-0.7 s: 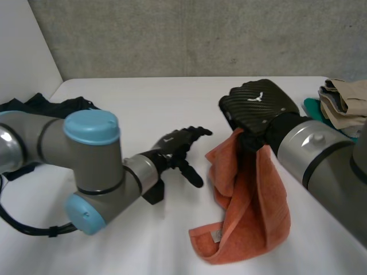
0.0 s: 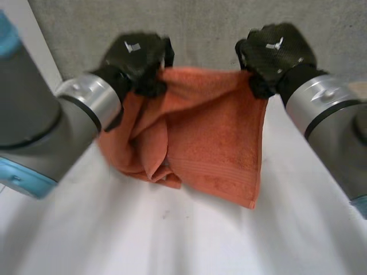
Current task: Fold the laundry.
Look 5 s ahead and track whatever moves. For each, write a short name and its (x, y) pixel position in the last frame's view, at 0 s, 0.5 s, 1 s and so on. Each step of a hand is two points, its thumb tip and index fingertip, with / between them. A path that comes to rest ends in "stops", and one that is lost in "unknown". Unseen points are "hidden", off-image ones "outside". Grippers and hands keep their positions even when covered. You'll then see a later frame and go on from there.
orange towel: (192, 133) (196, 144) (200, 155) (204, 150) (205, 83) (208, 48) (216, 136) (216, 139) (213, 137) (202, 147) (212, 146)
left robot hand: (165, 87)/(169, 66) (137, 107)/(141, 89) (109, 127)/(112, 111) (84, 130)/(87, 117) (67, 63)/(69, 52) (58, 30)/(60, 20) (87, 126)/(88, 113) (83, 114)/(82, 102) (79, 111)/(77, 99) (71, 155)/(72, 143) (76, 131)/(82, 117)
right robot hand: (253, 83)/(243, 69) (261, 101)/(252, 87) (269, 118)/(260, 106) (278, 122)/(270, 109) (291, 69)/(283, 53) (297, 50)/(288, 27) (275, 163)/(260, 122) (304, 179)/(284, 145) (313, 172)/(298, 151) (336, 174)/(324, 159) (352, 133)/(336, 117)

